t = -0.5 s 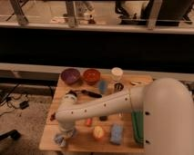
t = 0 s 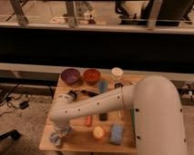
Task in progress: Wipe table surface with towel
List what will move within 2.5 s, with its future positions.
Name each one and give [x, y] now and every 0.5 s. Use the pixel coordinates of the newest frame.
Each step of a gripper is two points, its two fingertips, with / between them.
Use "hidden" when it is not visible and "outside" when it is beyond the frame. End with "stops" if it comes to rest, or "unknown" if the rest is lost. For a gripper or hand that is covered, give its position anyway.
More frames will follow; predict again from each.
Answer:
blue-gray towel: [60, 136] [57, 134] [58, 131] [59, 133] [60, 134] [61, 134]
robot's right gripper: [60, 135]/[60, 134] [56, 134]/[55, 132] [58, 133]/[56, 128] [61, 138]/[54, 123] stops

